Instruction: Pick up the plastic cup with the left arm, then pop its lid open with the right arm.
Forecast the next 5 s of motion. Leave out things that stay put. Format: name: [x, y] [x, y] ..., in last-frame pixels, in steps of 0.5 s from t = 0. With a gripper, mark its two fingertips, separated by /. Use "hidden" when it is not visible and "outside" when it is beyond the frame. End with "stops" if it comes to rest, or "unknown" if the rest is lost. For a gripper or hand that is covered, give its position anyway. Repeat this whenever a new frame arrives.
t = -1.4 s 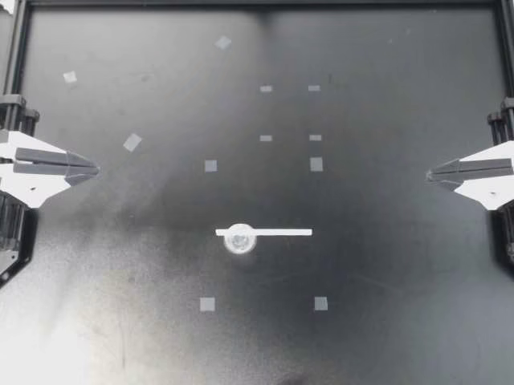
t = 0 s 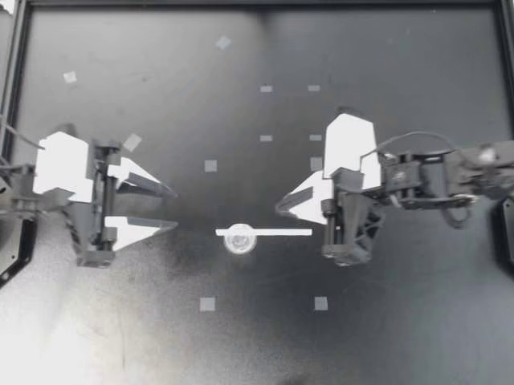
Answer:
clear plastic cup with lid: [240, 239] [240, 239] [240, 239] [240, 239] [240, 239] [241, 243] [242, 246] [242, 212] [243, 196] stops
robot's left gripper: [165, 184]/[164, 226] [194, 201]/[195, 242] [208, 212]/[208, 253] [220, 215]/[221, 256] [227, 220]/[228, 260] [230, 221]/[231, 260] [231, 236]/[231, 254] [229, 204]/[229, 225] [229, 184]/[230, 207] stops
robot's right gripper: [286, 209]/[286, 209] [265, 224]/[265, 224] [252, 237]/[252, 237] [254, 239]/[254, 239] [256, 241]/[256, 241] [257, 244]/[257, 244] [257, 244]/[257, 244] [326, 213]/[327, 211] [290, 203]/[281, 200] [297, 208]/[277, 198] [302, 212]/[290, 167]

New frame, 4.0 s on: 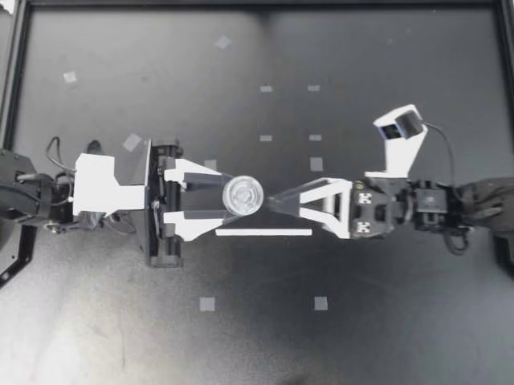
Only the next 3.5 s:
robot's right gripper: [290, 203]/[281, 200] [297, 208]/[277, 198] [302, 212]/[290, 167] [295, 228]/[284, 179] [293, 229]/[282, 180] stops

